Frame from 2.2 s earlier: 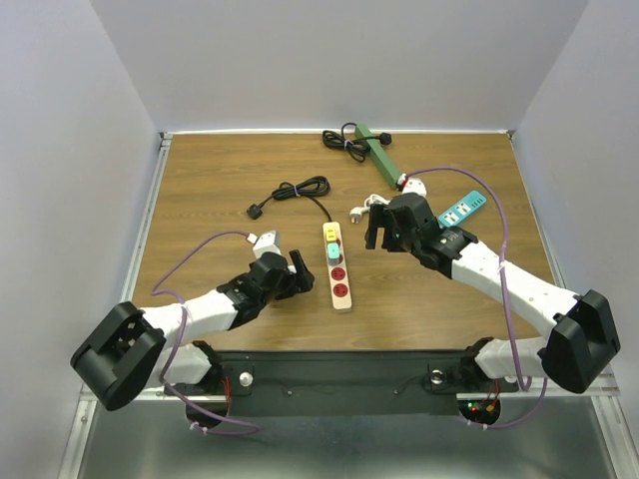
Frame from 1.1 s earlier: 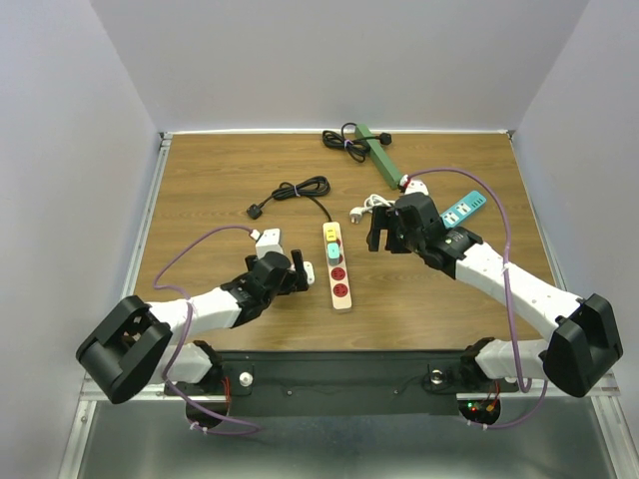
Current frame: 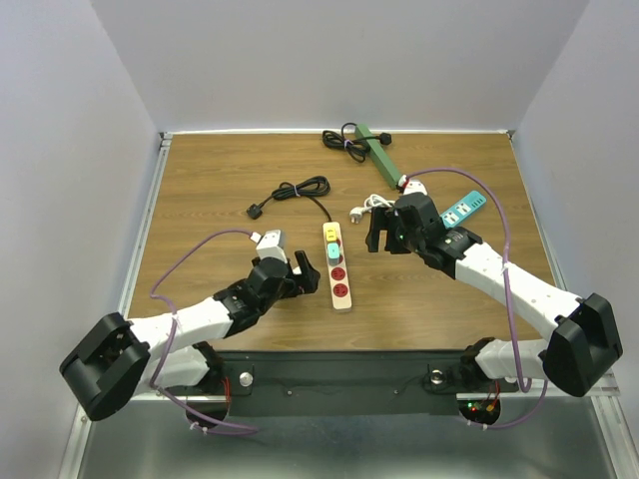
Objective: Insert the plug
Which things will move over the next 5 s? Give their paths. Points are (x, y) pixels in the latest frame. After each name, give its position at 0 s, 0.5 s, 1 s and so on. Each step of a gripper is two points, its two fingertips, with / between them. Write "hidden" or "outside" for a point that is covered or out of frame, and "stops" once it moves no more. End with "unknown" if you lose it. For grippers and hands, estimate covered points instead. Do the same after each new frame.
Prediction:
white plug adapter: (303, 272) (305, 274) hidden hidden hidden hidden (311, 266) (314, 267) (317, 265) (326, 257) (343, 257)
robot's left gripper: (289, 276)/(318, 273) (283, 278)/(313, 279) (288, 275)/(319, 281) (293, 273)/(324, 281) (298, 271)/(327, 278) (295, 277)/(321, 282) (301, 262)/(326, 269) (305, 260)/(330, 269) (304, 260)/(329, 269) (300, 258)/(330, 267) (290, 251)/(319, 254)
robot's right gripper: (368, 238)/(398, 238) (367, 239)/(398, 238) (367, 238)/(398, 237) (369, 236)/(399, 236) (370, 236)/(400, 235) (365, 240)/(394, 238) (333, 247)/(354, 246) (311, 263)/(329, 261) (307, 269)/(310, 268) (318, 243)/(321, 243) (341, 241)/(345, 240)

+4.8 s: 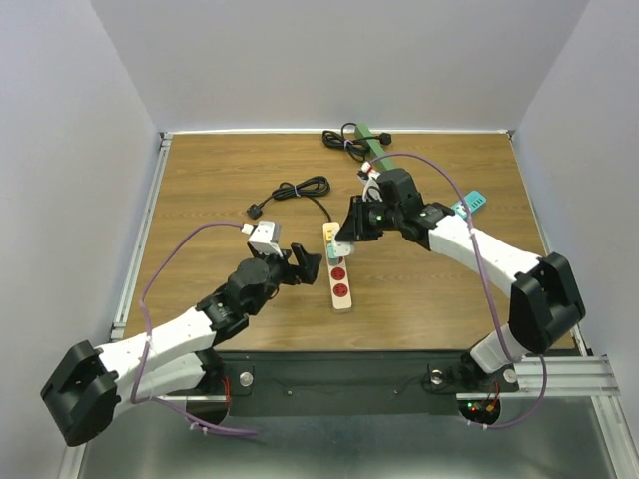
white plug adapter: (341, 249) (344, 273) (349, 288) (347, 286) (345, 287) (343, 287) (341, 286) (341, 286) (343, 286) (346, 288) (340, 270)
robot's left gripper: (291, 250)/(320, 255) (303, 249)/(331, 253) (310, 249)/(337, 252) (311, 246)/(337, 249) (311, 247)/(337, 249) (310, 246)/(336, 248) (294, 232)/(320, 231) (289, 236)/(316, 235) (288, 236)/(314, 234) (288, 236)/(314, 234) (282, 230)/(309, 232)
robot's right gripper: (335, 238)/(339, 238) (337, 267)/(341, 266) (342, 285)/(346, 285) (337, 277)/(342, 277) (337, 284)/(342, 283) (337, 281)/(342, 281) (335, 281)/(341, 280) (337, 280)/(342, 279) (339, 280)/(344, 279) (340, 284)/(345, 283) (336, 262)/(341, 261)

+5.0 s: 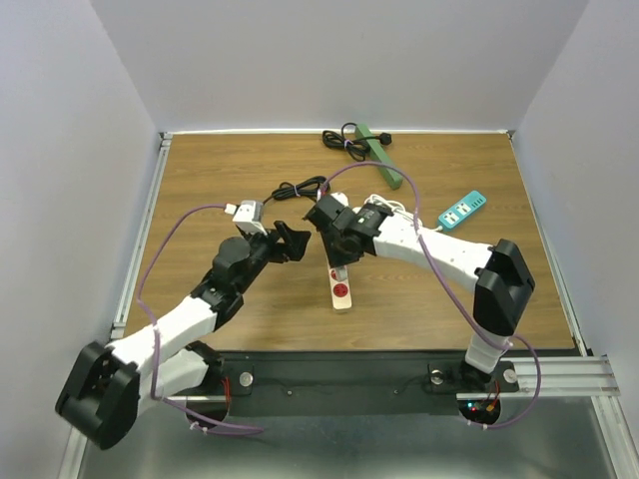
white plug adapter: (340, 270) (333, 250) (342, 249) (337, 251) (334, 250) (337, 258) (339, 266) (342, 272) (341, 272) (340, 270) (337, 265)
robot's left gripper: (282, 230)/(309, 232) (294, 228)/(316, 243) (311, 236)/(326, 255) (313, 236)/(328, 253) (325, 250)/(331, 263) (329, 261)/(330, 265) (330, 271)/(331, 273) (332, 278)/(333, 280) (331, 279)/(331, 280) stops
robot's right gripper: (336, 262)/(341, 260) (325, 237)/(330, 235) (333, 242)/(336, 239) (327, 246)/(330, 244) (324, 247)/(327, 244) (329, 254)/(330, 251) (333, 261)/(334, 259) (334, 267)/(335, 265) (333, 265)/(333, 263) (336, 267)/(340, 261) (328, 273)/(329, 265)

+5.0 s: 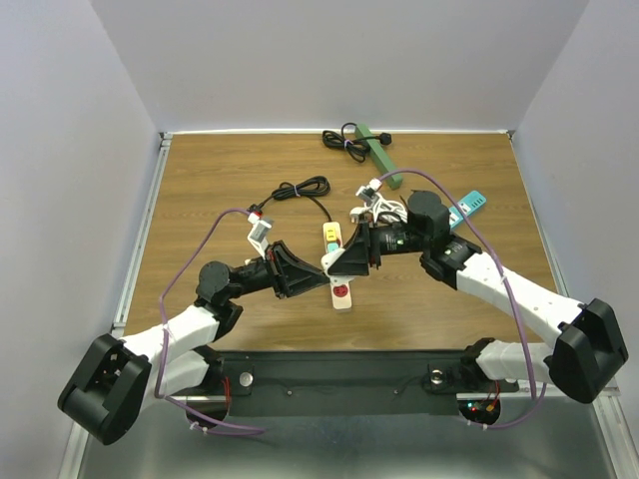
white plug adapter: (337, 265) (337, 261) (336, 260) (337, 256) (341, 259) (341, 279) (345, 287) stops
robot's left gripper: (328, 275)/(328, 277) (327, 271)/(327, 272) (327, 271)/(327, 272) (326, 271)/(326, 272) (304, 241)/(317, 258) (281, 231)/(305, 235) (277, 232)/(301, 235) stops
robot's right gripper: (327, 273)/(329, 265) (325, 277)/(326, 273) (326, 275)/(327, 271) (327, 273)/(327, 270) (335, 249)/(338, 247) (336, 280)/(341, 279) (340, 287)/(345, 287) stops

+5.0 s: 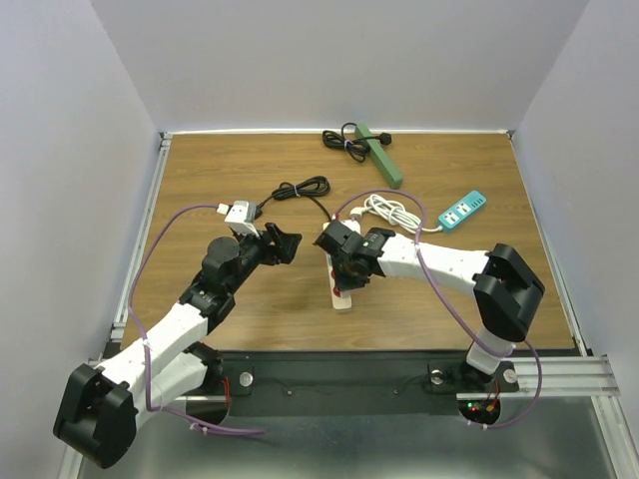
robot's left gripper: (275, 232)/(300, 234) (275, 231)/(299, 234) (275, 231)/(299, 234) (274, 231)/(299, 234) (274, 231)/(299, 234) (274, 231)/(298, 234) (273, 231)/(298, 234) (273, 231)/(298, 234) (273, 231)/(297, 233) (271, 229)/(296, 231) (260, 225)/(288, 224)
robot's right gripper: (340, 288)/(346, 287) (337, 288)/(343, 287) (335, 289)/(341, 288) (335, 290)/(341, 288) (334, 291)/(340, 290) (334, 292)/(340, 291) (335, 294)/(341, 292) (333, 296)/(338, 295) (333, 296)/(338, 295) (320, 291)/(344, 286) (347, 254)/(381, 251)

